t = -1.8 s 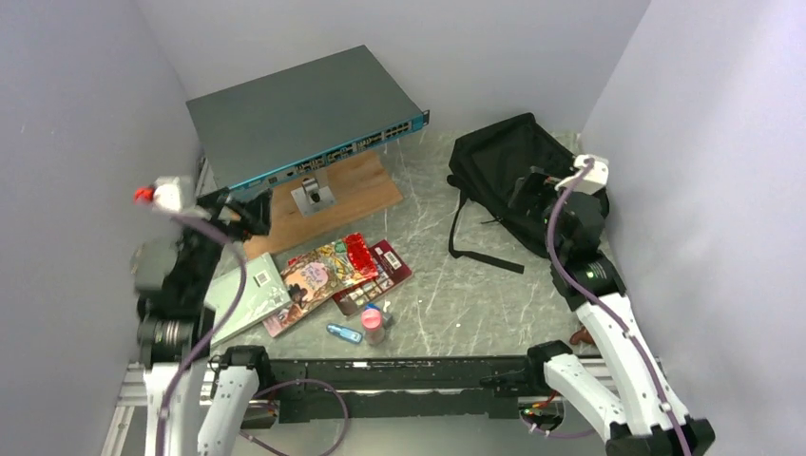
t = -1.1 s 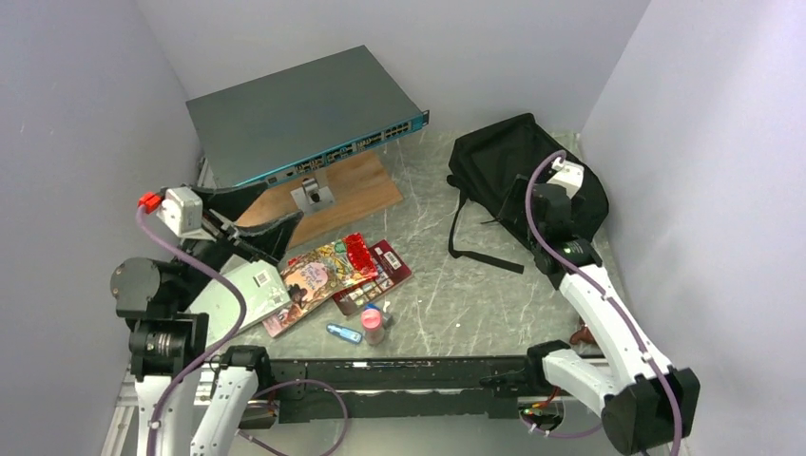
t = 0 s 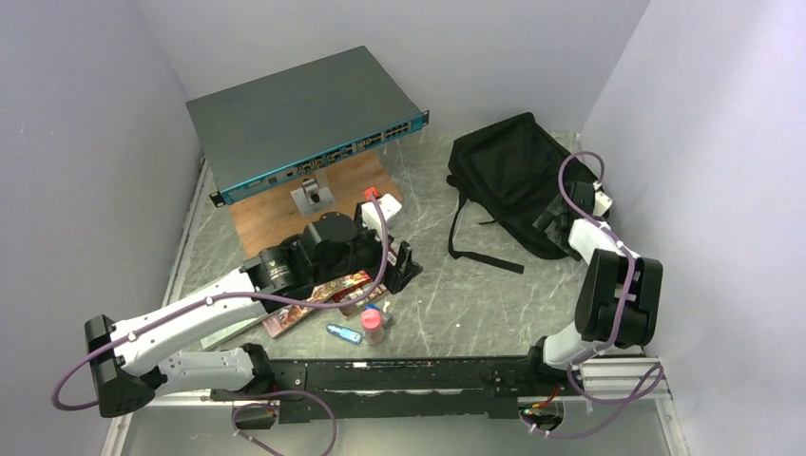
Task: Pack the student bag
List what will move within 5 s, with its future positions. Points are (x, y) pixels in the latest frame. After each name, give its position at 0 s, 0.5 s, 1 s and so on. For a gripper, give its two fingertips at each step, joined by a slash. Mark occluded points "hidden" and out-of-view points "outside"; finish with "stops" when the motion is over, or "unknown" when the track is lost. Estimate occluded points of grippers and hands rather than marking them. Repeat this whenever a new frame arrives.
black backpack: (525, 184) (499, 179) (437, 197) (437, 198) (437, 198) (442, 205) (447, 212) (452, 219) stops
robot's left gripper: (393, 240)/(421, 267) (376, 239)/(408, 263) (385, 235)/(418, 253) (389, 225)/(424, 239) (386, 234)/(420, 248) (412, 259)/(442, 273) (420, 265)/(447, 278) (412, 238)/(443, 251) (391, 234)/(421, 238) (392, 246)/(418, 247) (396, 248)/(418, 249)
robot's right gripper: (543, 230)/(569, 251) (502, 241)/(508, 245) (440, 264)/(457, 270) (485, 227)/(512, 245) (478, 244)/(488, 252) (493, 274)/(494, 275) (488, 272)/(501, 282) (495, 213)/(517, 224) (492, 193)/(501, 200) (484, 182)/(489, 187) (480, 184)/(483, 187)

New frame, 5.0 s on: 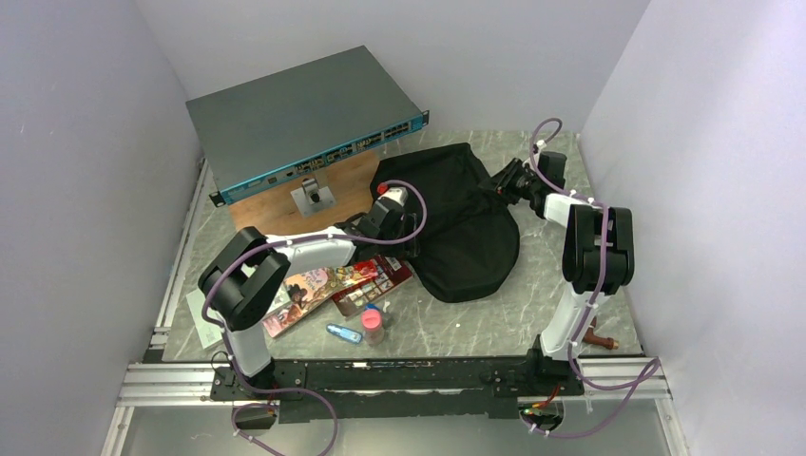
black backpack: (452, 219) (452, 219) (452, 219) (452, 219) (452, 221) (454, 221) (459, 221) (462, 223) (465, 225) (468, 228) (473, 230)
robot's left gripper: (397, 248)/(419, 249) (399, 247)/(421, 248) (397, 248)/(424, 249) (396, 248)/(424, 249) (393, 245)/(421, 247) (391, 240)/(415, 239) (407, 237)/(432, 238) (400, 235)/(423, 238) (427, 226)/(435, 227) (399, 234)/(422, 236) (420, 236)/(425, 237)
robot's right gripper: (480, 185)/(483, 188) (480, 188)/(489, 196) (476, 187)/(479, 191) (474, 187)/(477, 191) (463, 191)/(469, 195) (467, 195)/(467, 195) (440, 208)/(440, 208) (449, 203)/(449, 203) (441, 208)/(441, 208) (462, 207)/(462, 207) (430, 219)/(430, 219)

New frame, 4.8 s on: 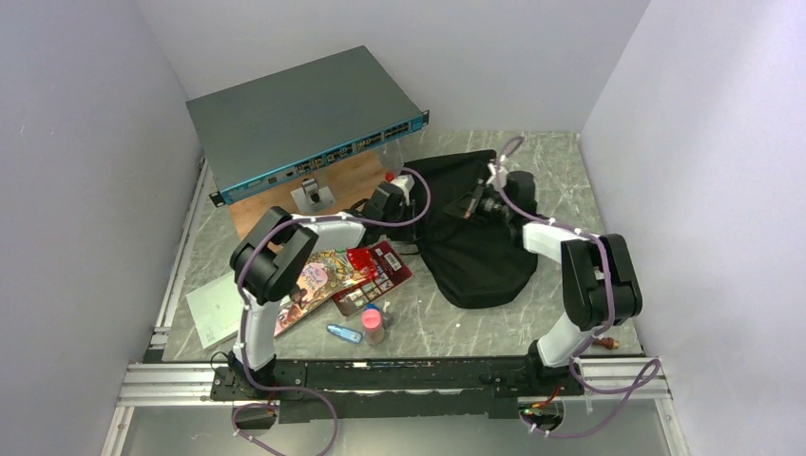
robot's left gripper: (416, 236)/(423, 236) (420, 243)/(425, 243) (422, 242)/(426, 242) (423, 241)/(426, 242) (407, 232)/(428, 236) (390, 244)/(413, 252) (377, 263)/(398, 270) (347, 268)/(374, 276) (330, 274)/(360, 280) (322, 275)/(353, 279) (318, 276)/(350, 280)
robot's right gripper: (443, 210)/(444, 210) (440, 217)/(440, 217) (424, 229)/(425, 229) (421, 226)/(421, 226) (445, 212)/(457, 217) (465, 217)/(475, 220) (475, 240)/(478, 242) (466, 232)/(484, 235) (394, 290)/(417, 274) (362, 327)/(390, 301) (363, 330)/(381, 312)

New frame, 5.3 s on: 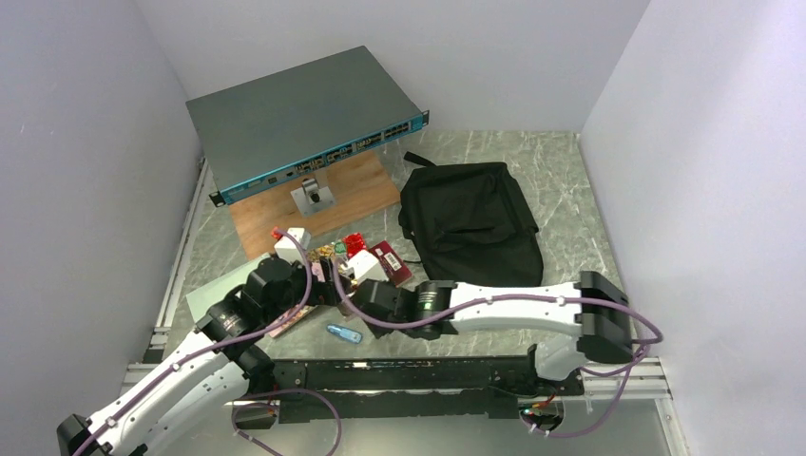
black backpack: (472, 238) (472, 238) (472, 238) (472, 238) (473, 238) (463, 232) stops
pink-capped tube: hidden (482, 222) (502, 243) (494, 232) (489, 237) (463, 226) (462, 223) (464, 221) (467, 218) hidden hidden
robot's left gripper: (317, 278)/(348, 281) (340, 283)/(370, 287) (394, 278)/(418, 283) (406, 271)/(430, 277) (416, 243)/(443, 253) (408, 252)/(434, 261) (393, 247)/(420, 259) (410, 268)/(427, 273) (426, 279)/(441, 283) stops
robot's right gripper: (371, 317)/(384, 305) (486, 216)/(501, 220) (514, 236)/(521, 247) (506, 227)/(511, 237) (501, 233)/(502, 245) (466, 218)/(463, 230) (460, 217)/(459, 241) (472, 236)/(478, 242) (464, 220)/(466, 222) (468, 216)/(473, 220) (471, 223)/(474, 224)

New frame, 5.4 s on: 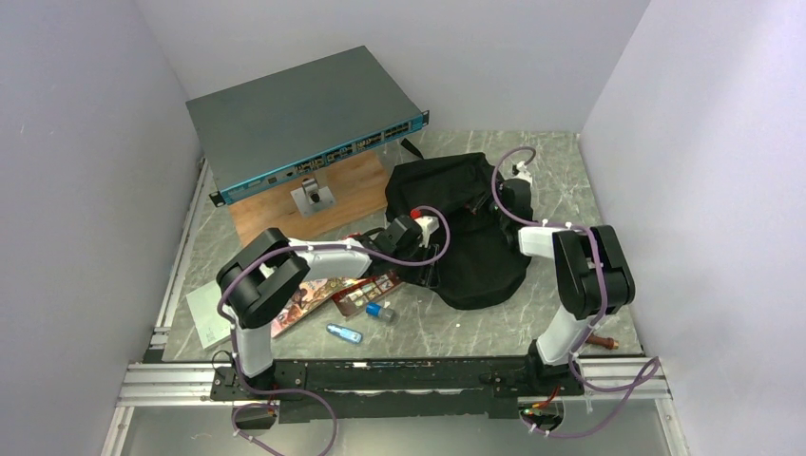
small blue and grey bottle: (380, 312) (380, 312) (380, 312) (380, 312) (380, 312) (380, 312) hidden (408, 256) (424, 244) (444, 230) (461, 217)
robot's left gripper: (424, 282)/(439, 286) (416, 274)/(438, 283) (388, 262)/(416, 277) (361, 271)/(392, 283) (339, 274)/(373, 283) (325, 274)/(359, 278) (326, 277)/(361, 281) (330, 278)/(365, 283) (373, 271)/(404, 277) (423, 276)/(444, 279) (427, 279)/(444, 281)
robot's right gripper: (469, 201)/(472, 202) (474, 209)/(484, 213) (470, 240)/(487, 245) (468, 238)/(478, 241) (406, 258)/(425, 252) (379, 323)/(397, 304) (376, 320)/(387, 307) (389, 293)/(396, 287) (468, 235)/(477, 237) (456, 231)/(464, 234) (457, 209)/(463, 215)

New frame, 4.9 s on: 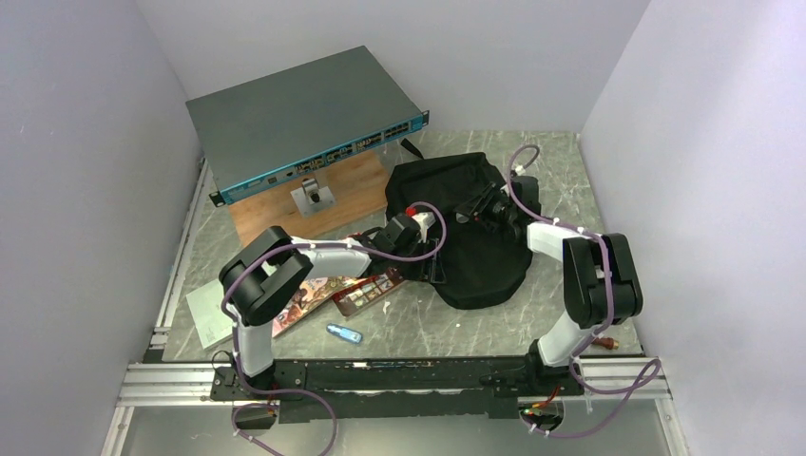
robot's left gripper: (428, 279)/(445, 281) (428, 279)/(444, 281) (428, 280)/(444, 282) (427, 280)/(444, 283) (426, 280)/(444, 283) (427, 281)/(444, 283) (424, 280)/(442, 284) (419, 266)/(440, 272) (332, 234)/(365, 242) (281, 252)/(318, 253) (276, 256)/(314, 257)
robot's right gripper: (458, 210)/(463, 215) (456, 205)/(461, 211) (455, 203)/(474, 215) (458, 227)/(469, 231) (459, 228)/(461, 229) (460, 212)/(463, 214) (458, 202)/(469, 213) (458, 235)/(481, 243) (401, 279)/(423, 262) (340, 350)/(358, 321) (342, 348)/(355, 327)

